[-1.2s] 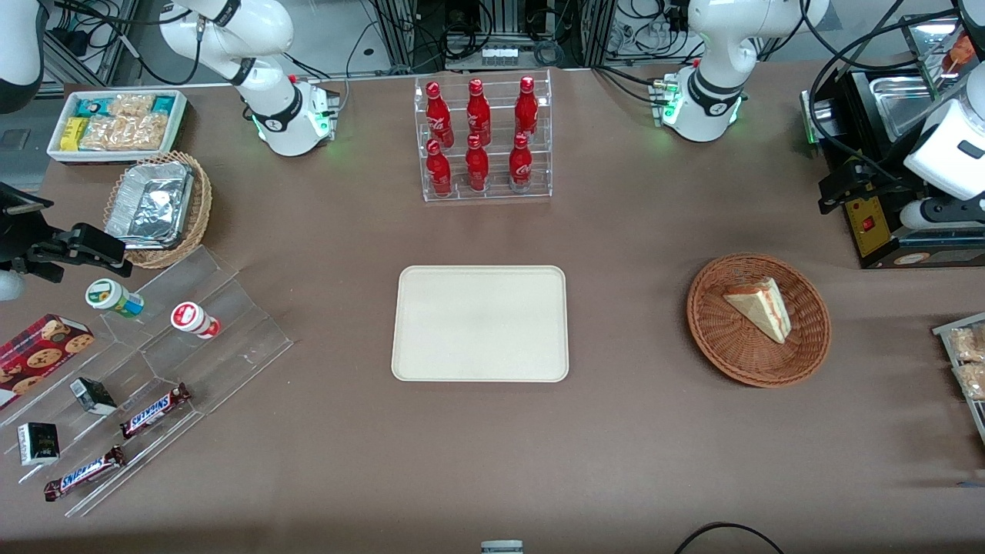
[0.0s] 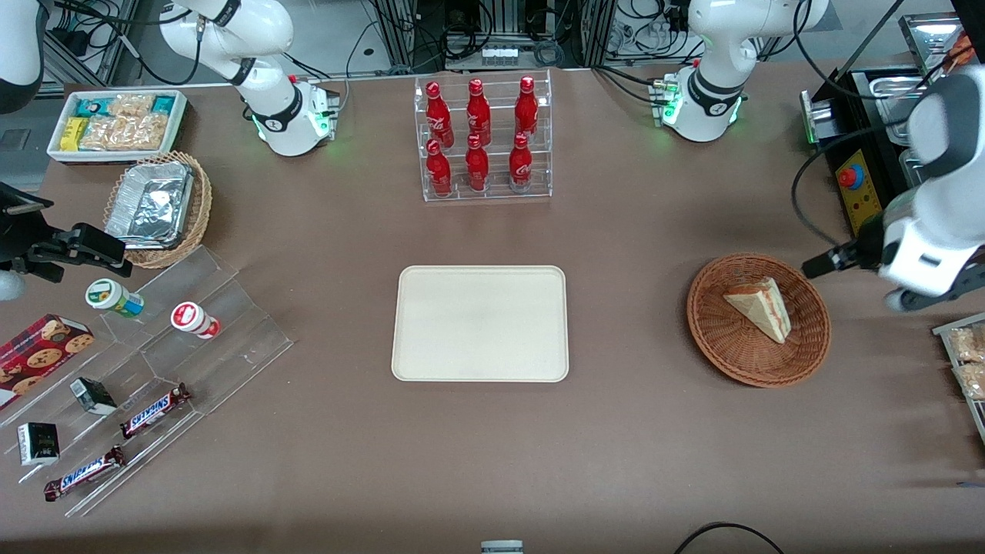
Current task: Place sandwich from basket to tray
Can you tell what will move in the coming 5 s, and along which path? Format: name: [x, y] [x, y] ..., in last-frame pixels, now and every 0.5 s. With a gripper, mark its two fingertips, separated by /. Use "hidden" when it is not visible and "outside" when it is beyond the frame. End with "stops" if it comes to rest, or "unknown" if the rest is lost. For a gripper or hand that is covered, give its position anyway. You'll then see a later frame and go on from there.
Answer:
triangular sandwich: [762, 308] [762, 308] [762, 308] [762, 308] [761, 309] [749, 317] [700, 328] [597, 332] [547, 332] [531, 330] [529, 329]
gripper: [809, 272]/[859, 253] [769, 311]/[803, 283] [760, 303]/[792, 275] [747, 314]/[775, 287] [749, 310]/[767, 293] [755, 307]/[768, 298] [698, 314]/[708, 309] [592, 312]/[604, 310] [538, 319]/[551, 319] [531, 315]/[544, 316] [526, 314]/[542, 315]

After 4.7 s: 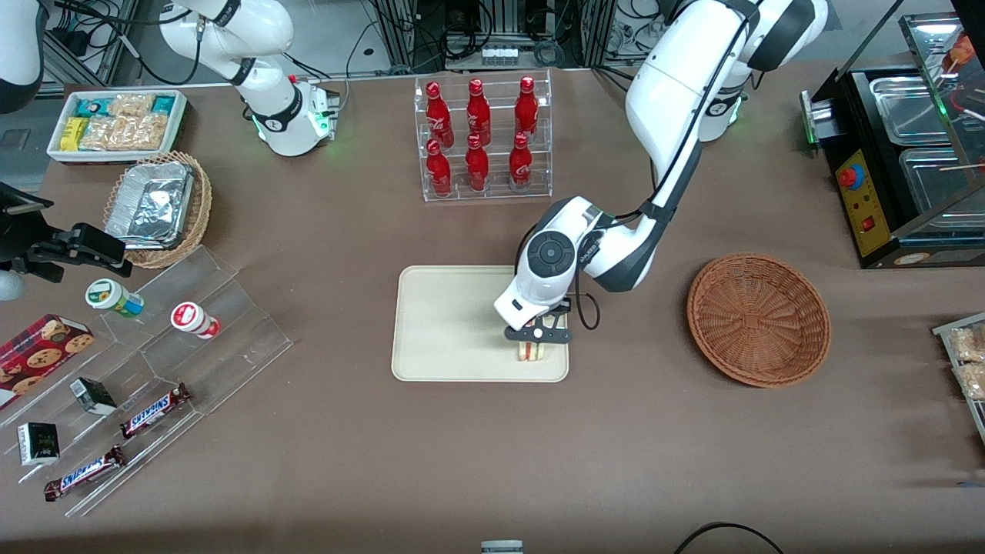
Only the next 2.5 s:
gripper: [528, 313]/[542, 314] [520, 316]/[545, 316] [536, 314]/[580, 310] [621, 312]/[671, 298] [752, 284]/[807, 270] [807, 219]/[868, 205]

